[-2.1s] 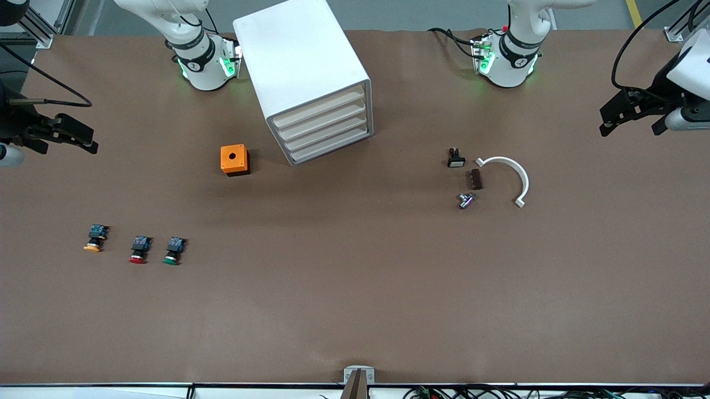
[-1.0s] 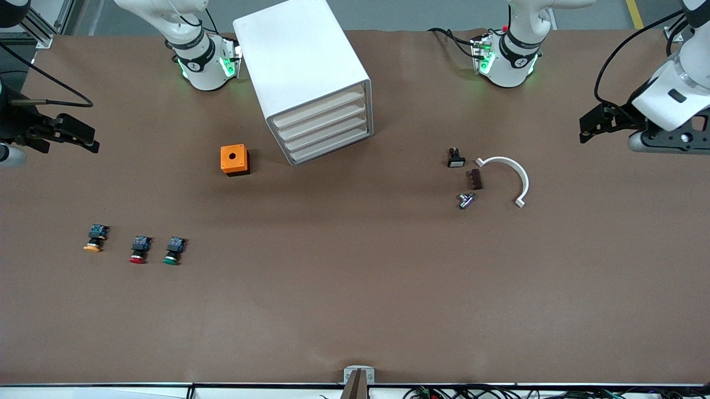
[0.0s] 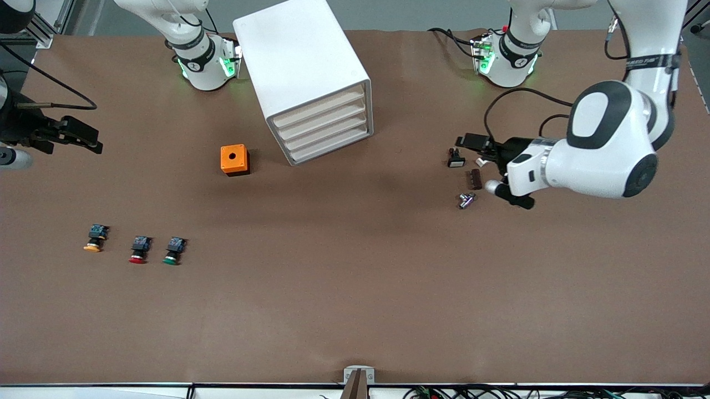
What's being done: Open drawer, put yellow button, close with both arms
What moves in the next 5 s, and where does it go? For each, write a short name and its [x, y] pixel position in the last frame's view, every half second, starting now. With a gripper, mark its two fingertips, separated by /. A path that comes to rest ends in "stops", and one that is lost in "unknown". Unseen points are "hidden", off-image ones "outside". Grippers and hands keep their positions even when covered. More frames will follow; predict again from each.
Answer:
white cabinet drawer: [303, 69] [303, 69] [303, 69] [303, 69] [303, 69] [303, 69] [303, 69] [303, 69] [303, 69] [304, 71] [311, 89]
robot's left gripper: [456, 142]/[480, 154] [393, 125]/[411, 139] [369, 126]/[380, 142] [347, 115]/[355, 129] [327, 112]/[334, 125] [316, 109]/[322, 120] [311, 108]/[316, 118] [310, 109]/[313, 115] [309, 109]/[310, 113] [307, 112]/[309, 115] [315, 131]/[316, 133]
robot's right gripper: [54, 149]/[99, 149] [36, 169]/[79, 172] [32, 191]/[72, 195] [30, 211]/[67, 214] [48, 221]/[82, 223] [63, 234]/[95, 235] [68, 230]/[98, 231] [79, 228]/[109, 229] [79, 228]/[109, 228] [90, 228]/[107, 228] [88, 233]/[102, 233]

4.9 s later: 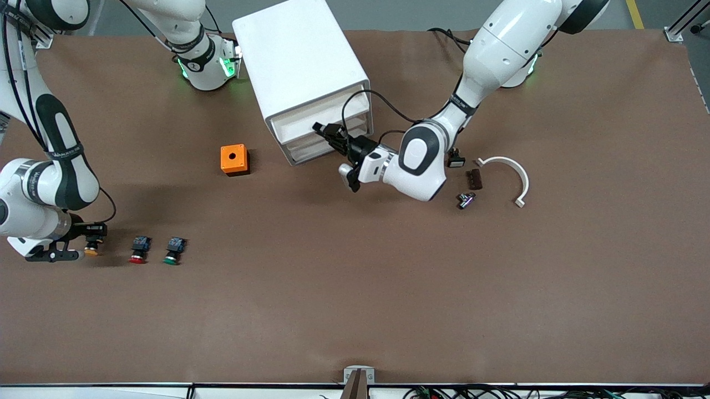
yellow push button: [93, 243] [103, 220] [112, 198] [122, 175] [188, 155] [241, 146] [275, 149] [309, 153] [329, 156] stops
white cabinet drawer: [309, 86] [317, 102] [324, 118] [332, 134] stops
robot's left gripper: [313, 126]/[314, 129] [324, 149]/[325, 152] [334, 166]/[334, 168] [338, 173]/[339, 175] [348, 177]/[356, 188] [383, 194]/[397, 208] [406, 204]/[423, 221] [434, 216]/[455, 235] [437, 222]/[464, 236] [418, 223]/[449, 227] [400, 220]/[432, 216]
robot's right gripper: [89, 232]/[103, 232] [76, 223]/[91, 222] [80, 184]/[98, 186] [126, 155]/[144, 160] [195, 133]/[211, 142] [271, 121]/[282, 133] [317, 136]/[325, 148] [336, 142]/[344, 154] [339, 145]/[346, 157] [337, 141]/[350, 160] [307, 120]/[326, 151]

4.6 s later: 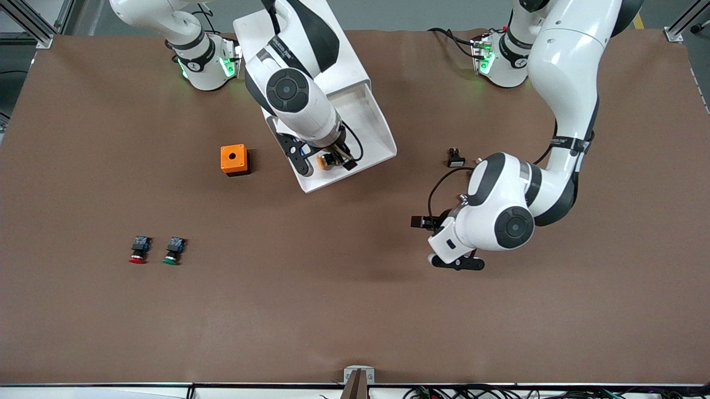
yellow push button: [332, 158] [332, 158] [333, 158] [332, 156] [324, 143] [316, 129] [313, 120] hidden hidden hidden hidden
white cabinet drawer: [332, 134] [332, 134] [332, 134] [331, 132] [324, 119] [316, 104] [309, 86] [304, 71] stops
robot's left gripper: [415, 223]/[447, 226] [395, 218]/[427, 213] [371, 208]/[401, 198] [346, 192]/[375, 179] [329, 177]/[358, 163] [315, 162]/[343, 148] [304, 148]/[332, 134] [295, 136]/[323, 122] [290, 134]/[318, 120] [304, 164]/[334, 153] [358, 217]/[391, 209]
robot's right gripper: [336, 138]/[350, 160] [299, 119]/[318, 151] [199, 114]/[229, 138] [127, 118]/[165, 130] [80, 124]/[120, 130] [64, 129]/[106, 133] [62, 128]/[105, 131] [61, 127]/[105, 131] [61, 130]/[105, 133] [50, 132]/[94, 134] [32, 133]/[77, 135]

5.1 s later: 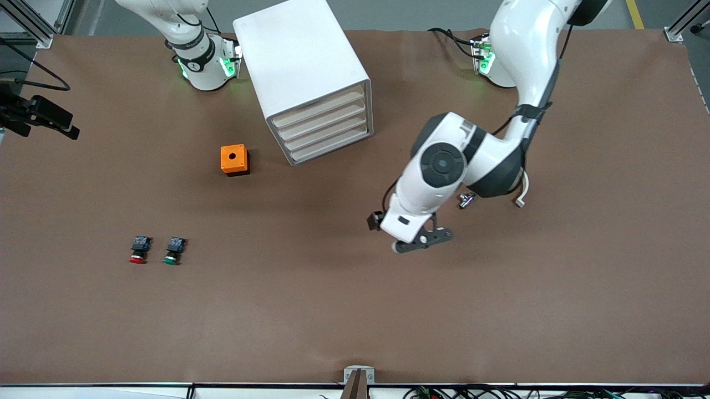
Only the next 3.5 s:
robot's left gripper: [377, 227]/[410, 218] [459, 243]/[495, 238] [541, 238]/[581, 235] [584, 205]/[627, 205] [591, 174]/[637, 173] [588, 154]/[633, 154] [591, 154]/[636, 154] [596, 156]/[641, 155]

